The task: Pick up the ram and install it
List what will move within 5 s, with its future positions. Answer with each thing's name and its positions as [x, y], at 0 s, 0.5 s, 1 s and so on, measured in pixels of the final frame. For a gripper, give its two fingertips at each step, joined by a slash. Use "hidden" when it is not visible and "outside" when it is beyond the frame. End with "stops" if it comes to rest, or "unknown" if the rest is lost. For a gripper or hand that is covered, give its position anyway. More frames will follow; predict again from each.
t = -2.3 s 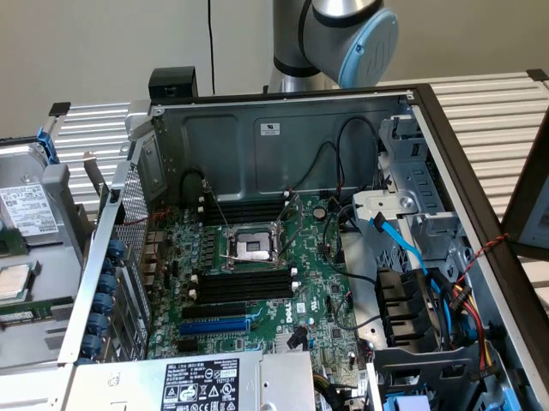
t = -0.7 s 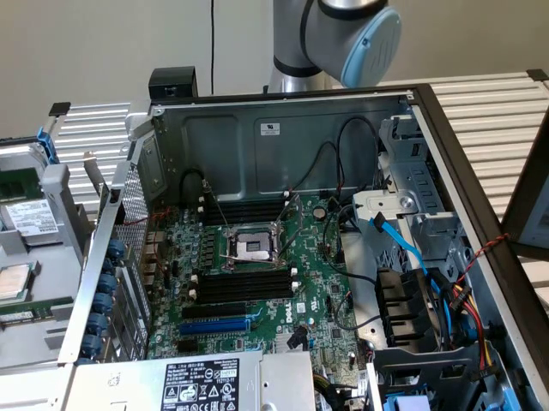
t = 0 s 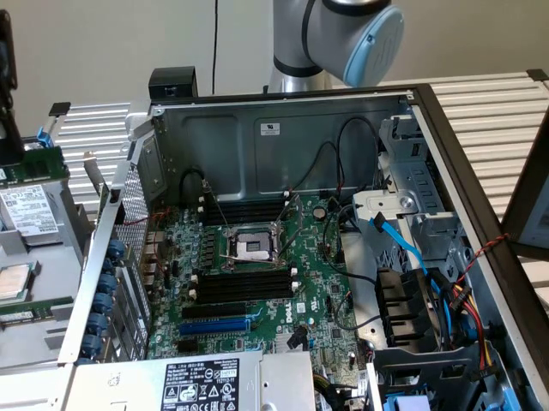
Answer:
green RAM stick: [10, 168] [21, 167] [38, 166] [58, 166] [81, 166] [103, 167] [124, 167] [145, 167] [168, 165] [190, 163] [211, 161]
gripper: [9, 164]/[12, 158] [31, 162]/[34, 156] [54, 161]/[56, 155] [76, 160]/[78, 154] [99, 159]/[100, 153] [121, 160]/[122, 154] [143, 160]/[144, 154] [166, 161]/[166, 155] [189, 159]/[190, 153] [211, 157]/[212, 151] [232, 155]/[232, 149]

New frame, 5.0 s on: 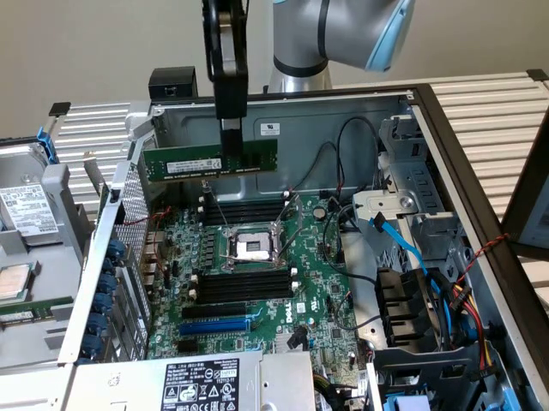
green RAM stick: [211, 161] [221, 156] [229, 153] [232, 152] [233, 152] [233, 154] [233, 155] [234, 161] [235, 169] [235, 176] [236, 183]
gripper: [232, 155]/[232, 149] [242, 151]/[242, 145] [250, 148]/[250, 142] [253, 147]/[253, 141] [254, 147]/[254, 141] [254, 148]/[254, 142] [254, 149]/[254, 143] [254, 155]/[254, 149] [255, 164]/[255, 158] [255, 171]/[255, 165] [255, 178]/[255, 172]

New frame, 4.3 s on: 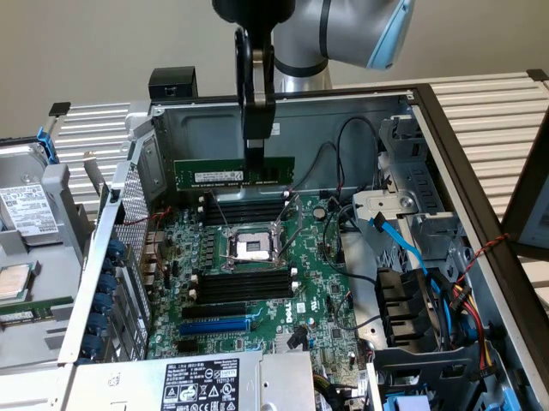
green RAM stick: [235, 174] [236, 180] [237, 187] [237, 194] [238, 201] [239, 208] [240, 214] [241, 219] [242, 225] [242, 231] [243, 236]
gripper: [255, 169]/[255, 163] [255, 176]/[255, 170] [255, 183]/[255, 177] [255, 190]/[255, 184] [256, 197]/[256, 191] [256, 204]/[256, 198] [257, 210]/[257, 204] [258, 217]/[258, 211] [258, 223]/[258, 217] [259, 229]/[259, 223] [259, 235]/[259, 229]

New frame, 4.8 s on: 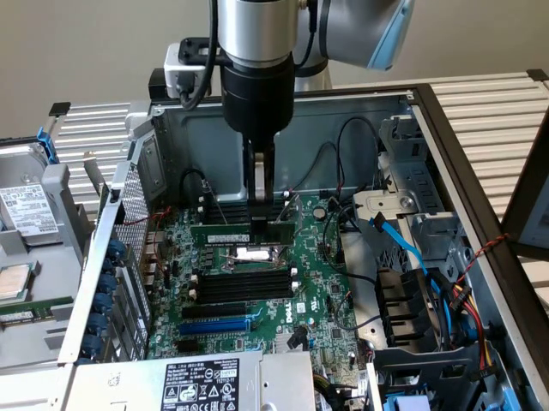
green RAM stick: [243, 235] [243, 239] [244, 244] [244, 248] [244, 253] [245, 258] [245, 264] [245, 270] [245, 273] stops
gripper: [259, 233]/[259, 227] [259, 237]/[259, 231] [259, 242]/[259, 236] [258, 246]/[258, 240] [258, 251]/[258, 245] [258, 256]/[258, 250] [259, 262]/[259, 256] [259, 268]/[259, 263] [259, 272]/[259, 266] stops

